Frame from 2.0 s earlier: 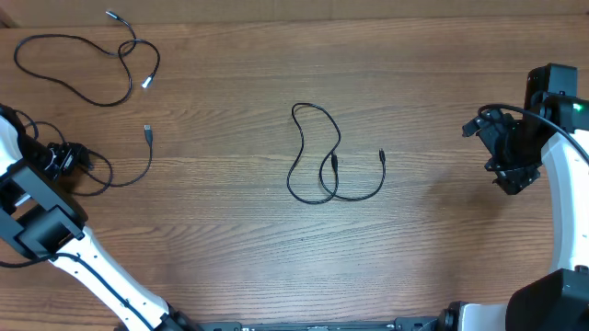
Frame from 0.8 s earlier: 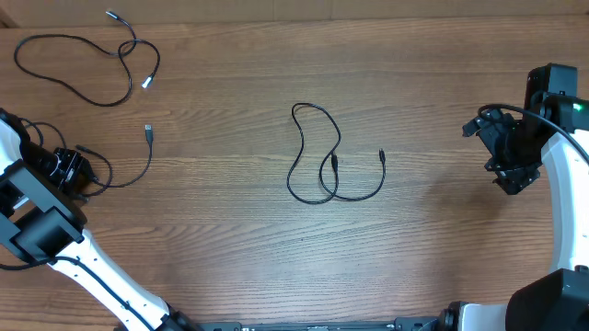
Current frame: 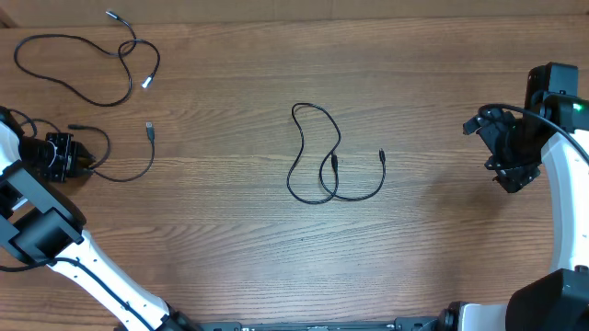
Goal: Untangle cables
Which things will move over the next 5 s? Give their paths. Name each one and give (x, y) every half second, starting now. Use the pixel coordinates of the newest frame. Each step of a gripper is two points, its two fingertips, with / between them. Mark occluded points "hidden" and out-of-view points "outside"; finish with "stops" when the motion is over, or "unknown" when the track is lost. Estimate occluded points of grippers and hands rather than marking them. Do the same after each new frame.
robot's left gripper: (94, 170)/(95, 159) (96, 161)/(96, 141) (76, 184)/(78, 152) (58, 143)/(70, 109) (80, 136)/(102, 110) (99, 138)/(116, 121) (108, 138)/(114, 133) (110, 141)/(110, 140) (97, 132)/(97, 132) (75, 150)/(76, 150) (65, 166)/(88, 136)

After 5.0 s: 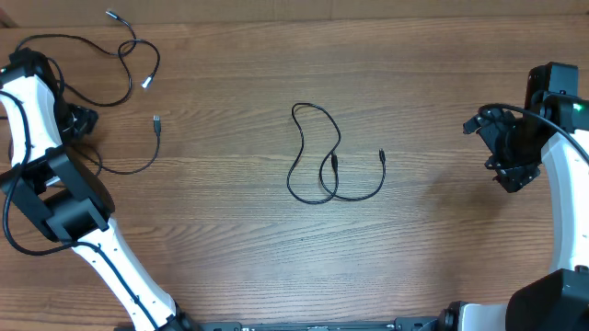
black cable with black plugs: (329, 163) (329, 163) (329, 163) (329, 163) (323, 157) (313, 144) (251, 146) (191, 153) (122, 171) (93, 228) (73, 236)
robot's left gripper: (65, 167)/(89, 136) (84, 117)/(111, 82) (244, 88)/(284, 81) (275, 108)/(315, 108) (294, 115)/(298, 115) (286, 93)/(286, 93) (241, 63)/(241, 63) (139, 76)/(139, 76) (56, 131)/(57, 130) (23, 181)/(23, 180) outside

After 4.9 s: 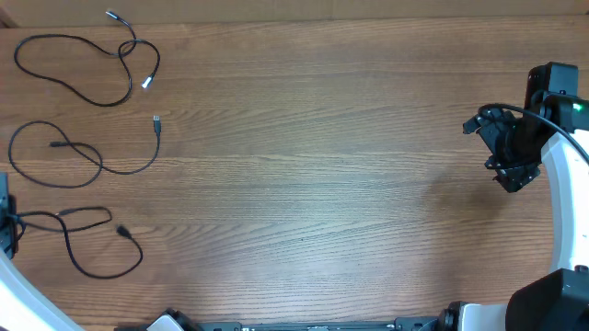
black cable with black plugs: (74, 234) (71, 241) (65, 245) (57, 245) (57, 246) (57, 251) stops
robot's left gripper: (0, 223)/(0, 222) outside outside outside (5, 245)/(7, 238) (7, 276)/(8, 272) outside outside/(6, 205) (45, 230)/(69, 187) (38, 223)/(63, 171) (87, 264)/(89, 216)

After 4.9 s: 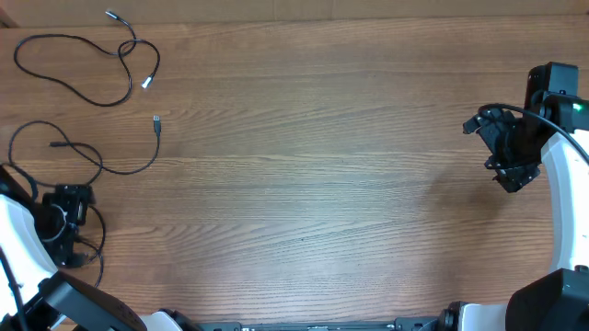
black cable with black plugs: (57, 252) (57, 252) (57, 252) (57, 252) (57, 252) (59, 250) (63, 246) (65, 245) (67, 243) (67, 242) (63, 245)
robot's left gripper: (87, 256)/(94, 207) (87, 271)/(83, 228) (99, 268)/(92, 232) (95, 270)/(89, 237) (94, 272)/(93, 243) (88, 261)/(88, 260) (88, 255)/(88, 254) (86, 250)/(87, 249) (86, 247)/(86, 246) (87, 243)/(87, 243) (83, 251)/(83, 251)

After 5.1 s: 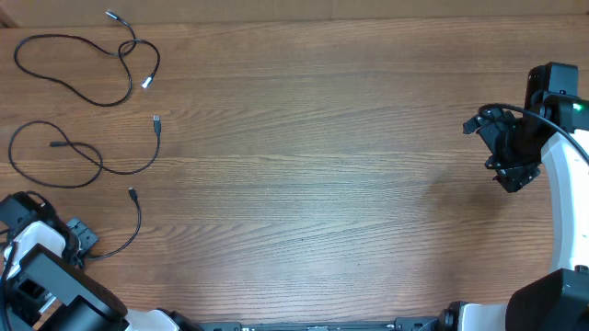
robot's left gripper: (79, 255)/(79, 255) (61, 264)/(82, 246) (71, 255)/(102, 221) (75, 205)/(110, 173) (199, 149)/(241, 158) (224, 148)/(264, 166) stops
robot's right gripper: (467, 135)/(496, 175) (467, 135)/(496, 175) (467, 135)/(496, 175) (467, 135)/(496, 175) (467, 135)/(496, 175) (463, 136)/(491, 177) (441, 141)/(473, 178) (424, 198)/(472, 211) (435, 217)/(484, 231) (435, 206)/(486, 220) (427, 184)/(476, 186)

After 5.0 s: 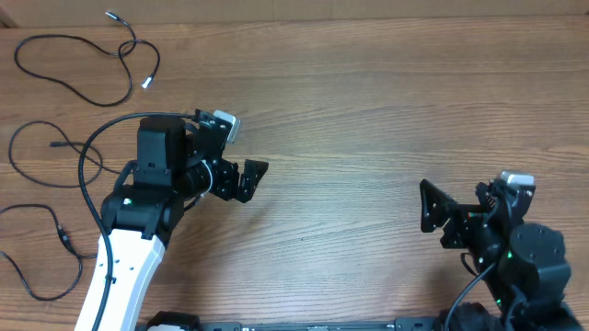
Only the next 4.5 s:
robot's left gripper: (224, 148)/(264, 166) (224, 148)/(264, 166) (224, 148)/(264, 166) (224, 148)/(264, 166) (224, 148)/(264, 166) (224, 148)/(264, 166) (224, 148)/(264, 166) (224, 148)/(264, 166) (215, 165)/(257, 182) (208, 214)/(249, 233)

